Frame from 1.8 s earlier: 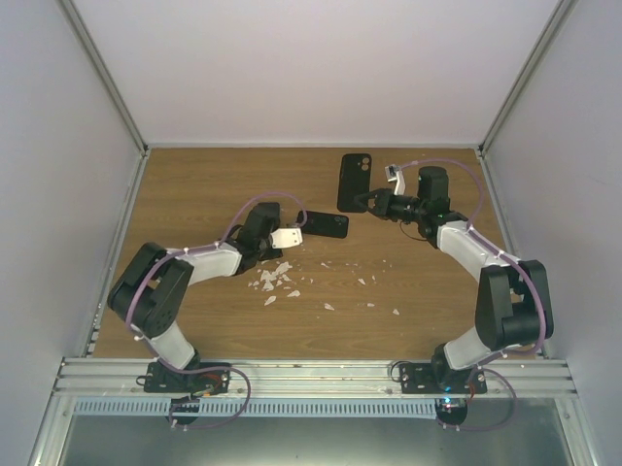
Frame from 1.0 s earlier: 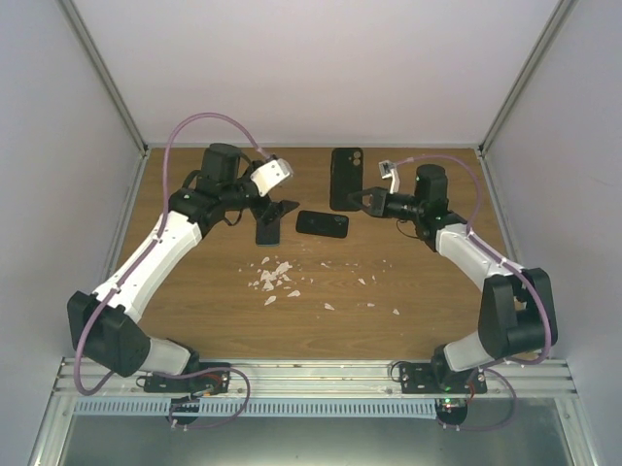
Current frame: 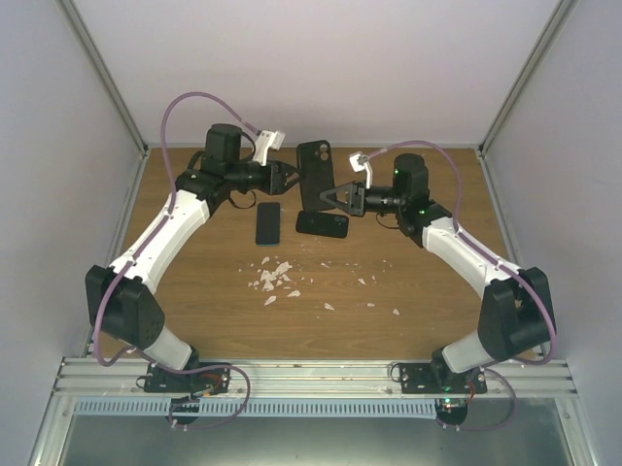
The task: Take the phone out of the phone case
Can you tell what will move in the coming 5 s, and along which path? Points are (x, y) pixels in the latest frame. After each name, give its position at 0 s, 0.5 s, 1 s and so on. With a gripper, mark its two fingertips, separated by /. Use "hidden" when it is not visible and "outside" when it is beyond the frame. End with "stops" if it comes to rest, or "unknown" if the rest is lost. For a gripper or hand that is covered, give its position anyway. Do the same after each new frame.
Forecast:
black phone case: (316, 176) (306, 192) (291, 227) (278, 260) (271, 272) (266, 277) stops
robot's left gripper: (295, 171)/(305, 175) (297, 176)/(297, 176) (275, 224)/(275, 224) (265, 260)/(265, 260) (256, 268)/(256, 268) (250, 273)/(253, 272) (242, 268)/(259, 266) (233, 237)/(263, 238) (235, 225)/(265, 227) stops
robot's right gripper: (321, 196)/(322, 195) (318, 200)/(320, 198) (314, 206)/(325, 199) (315, 207)/(327, 198) (318, 207)/(330, 199) (318, 207)/(331, 199) (319, 207)/(331, 199) (326, 194)/(343, 180) (325, 203)/(341, 183) (328, 226)/(340, 204) (326, 235)/(335, 212)

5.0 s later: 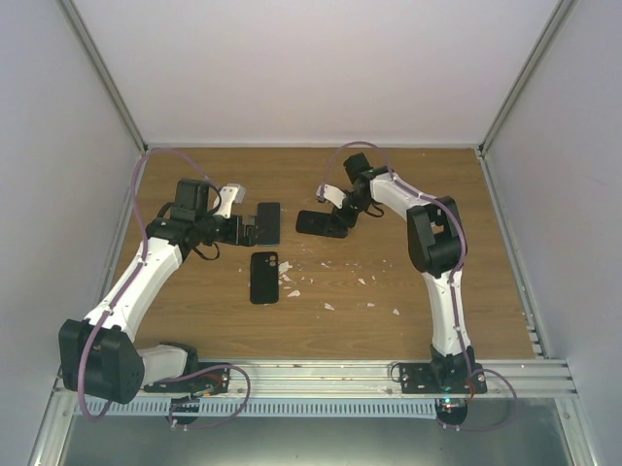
black phone case: (323, 224) (322, 224) (321, 227) (320, 239) (318, 243) (314, 246) (310, 251) (313, 245) (324, 220) (328, 189) (326, 153)
dark smartphone: (323, 224) (322, 224) (321, 227) (320, 239) (318, 243) (314, 246) (310, 251) (313, 245) (324, 220) (328, 189) (326, 153)
robot's left gripper: (240, 224)/(267, 228) (239, 224)/(267, 228) (240, 221)/(267, 227) (244, 210)/(269, 228) (282, 231)/(285, 270) (293, 237)/(285, 264) (301, 242)/(295, 253) (301, 240)/(300, 243) (311, 224)/(311, 228) (316, 188)/(317, 192) (316, 159)/(318, 161)
robot's right gripper: (325, 235)/(335, 212) (325, 239)/(330, 215) (326, 239)/(330, 218) (325, 249)/(328, 231) (322, 253)/(325, 239) (318, 253)/(319, 242) (313, 259)/(314, 249) (314, 252)/(315, 241) (344, 178)/(349, 159) (357, 162)/(365, 137) (361, 162)/(364, 140)

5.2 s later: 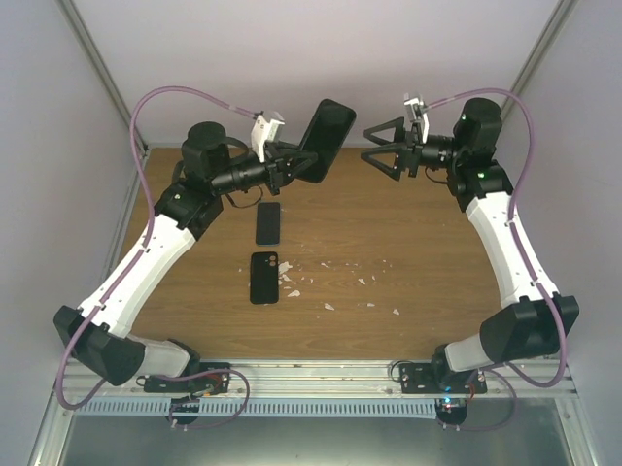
black phone case: (325, 141) (319, 135) (319, 136) (320, 142) (324, 148) (330, 150) (333, 150) stops
dark smartphone: (325, 141) (319, 135) (319, 136) (320, 142) (324, 148) (330, 150) (333, 150) stops
robot's left gripper: (313, 153)/(314, 155) (309, 148)/(311, 149) (311, 150)/(312, 151) (312, 155)/(313, 156) (305, 165)/(310, 173) (301, 172)/(305, 181) (299, 177)/(302, 183) (299, 179)/(301, 186) (302, 180)/(303, 187) (303, 174)/(304, 178) (305, 180)/(306, 186)
robot's right gripper: (362, 155)/(364, 135) (340, 142)/(339, 129) (328, 139)/(325, 132) (324, 139)/(324, 138) (328, 146)/(328, 145) (337, 147)/(337, 146) (339, 147)/(339, 146) stops

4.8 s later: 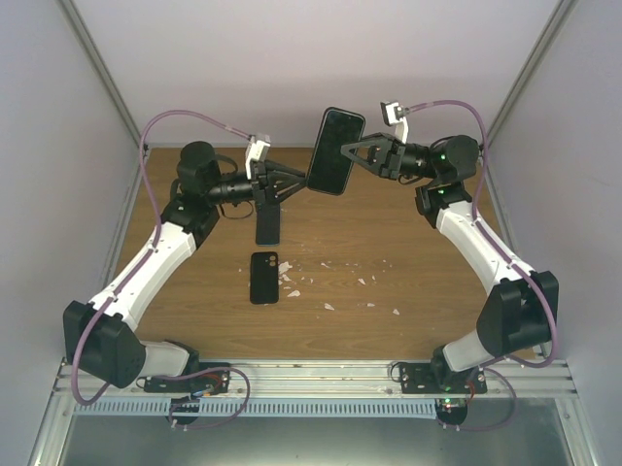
robot's left gripper: (304, 177)/(306, 183) (304, 181)/(304, 188) (306, 186)/(306, 195) (306, 183)/(307, 189) (306, 182)/(306, 185) (301, 180)/(302, 181) (296, 182)/(298, 195) (303, 178)/(307, 188) (305, 180)/(307, 184) stops

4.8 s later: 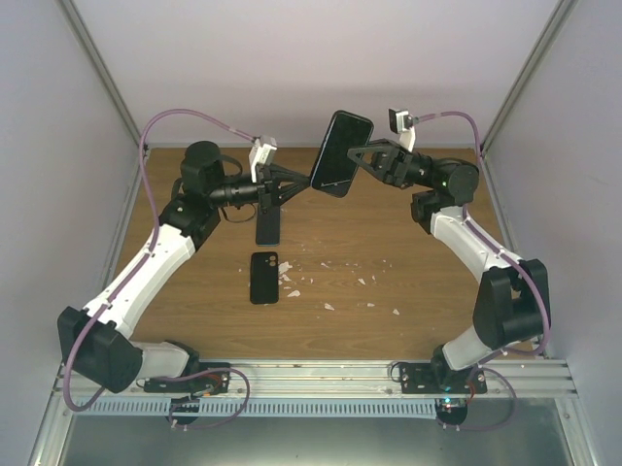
black phone case: (341, 154) (336, 157) (330, 162) (323, 174) (323, 175) (306, 173) (297, 180) (294, 184) stops
dark smartphone: (341, 151) (335, 153) (329, 158) (323, 172) (323, 175) (306, 173) (297, 179) (294, 183) stops
robot's left gripper: (308, 179)/(309, 182) (308, 166)/(312, 175) (314, 170)/(317, 178) (316, 189)/(317, 191) (316, 191)/(317, 191) (302, 184)/(303, 183) (296, 197)/(297, 195) (294, 195)/(295, 194) stops
robot's right gripper: (347, 153)/(346, 151) (340, 156)/(339, 154) (333, 162)/(331, 160) (325, 172)/(324, 171) (324, 172)/(323, 166) (325, 159)/(339, 147) (298, 182)/(310, 164) (286, 196)/(296, 177) (288, 197)/(296, 181) (290, 198)/(297, 182) (291, 192)/(296, 179)

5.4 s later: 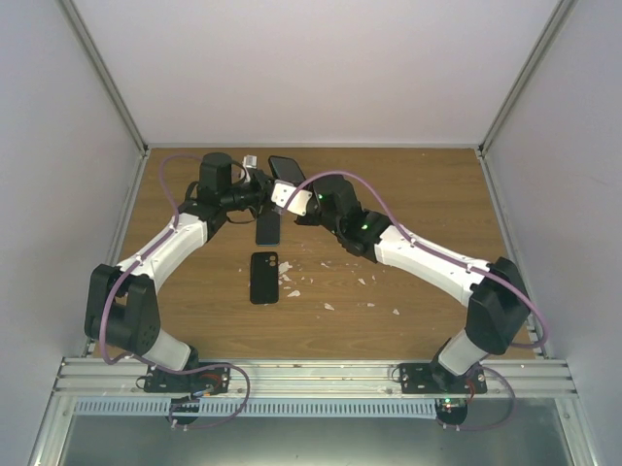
black phone case: (289, 180) (287, 178) (286, 181) (288, 186) (275, 183) (243, 173) (233, 175) (228, 176) stops
dark smartphone: (290, 179) (288, 178) (288, 178) (293, 177) (297, 173) (308, 176) (306, 206) (308, 220) (309, 226) stops
robot's left gripper: (293, 189)/(293, 188) (292, 187)/(293, 186) (290, 194)/(291, 192) (291, 198)/(292, 196) (279, 197)/(280, 195) (242, 184)/(243, 182) (236, 187)/(237, 186) (230, 188)/(231, 186) stops
robot's right gripper: (292, 189)/(295, 181) (292, 185)/(294, 181) (298, 176)/(300, 172) (303, 173)/(304, 169) (310, 171)/(311, 167) (320, 185)/(321, 181) (316, 207)/(317, 204) (310, 218)/(310, 215) (306, 225)/(306, 222) (304, 233)/(304, 228) (305, 249)/(306, 240)

